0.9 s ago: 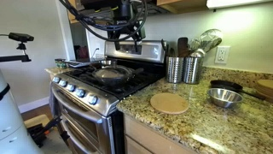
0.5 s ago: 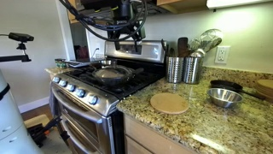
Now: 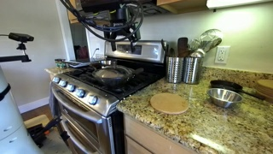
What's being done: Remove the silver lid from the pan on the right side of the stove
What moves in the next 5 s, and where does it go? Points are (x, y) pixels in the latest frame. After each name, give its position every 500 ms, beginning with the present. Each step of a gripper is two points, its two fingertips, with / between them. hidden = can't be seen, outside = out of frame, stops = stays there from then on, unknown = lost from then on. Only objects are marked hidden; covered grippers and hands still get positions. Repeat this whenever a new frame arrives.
silver lid: (112, 72) (112, 72) (112, 72) (112, 72) (112, 72) (112, 72) (114, 70) (118, 64) (123, 58) (138, 53) (157, 57)
gripper: (133, 52)/(116, 51) (125, 55)/(110, 54) (121, 54)/(106, 53) (119, 57)/(105, 55) (119, 63)/(106, 61) (119, 65)/(108, 63) (118, 65)/(111, 64) (116, 62)/(110, 61) (123, 50)/(117, 50) (141, 45)/(134, 45) (160, 48)/(152, 48)

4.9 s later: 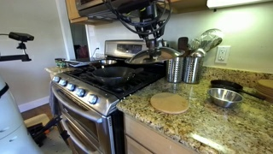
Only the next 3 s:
silver lid: (154, 56) (171, 68) (175, 85) (170, 96) (168, 100) (169, 103) (169, 103)
gripper: (157, 47)/(149, 47) (174, 57)/(165, 57) (178, 75)/(170, 73) (173, 86)/(166, 83) (170, 90)/(164, 87) (172, 95)/(165, 91) (177, 88)/(164, 82)

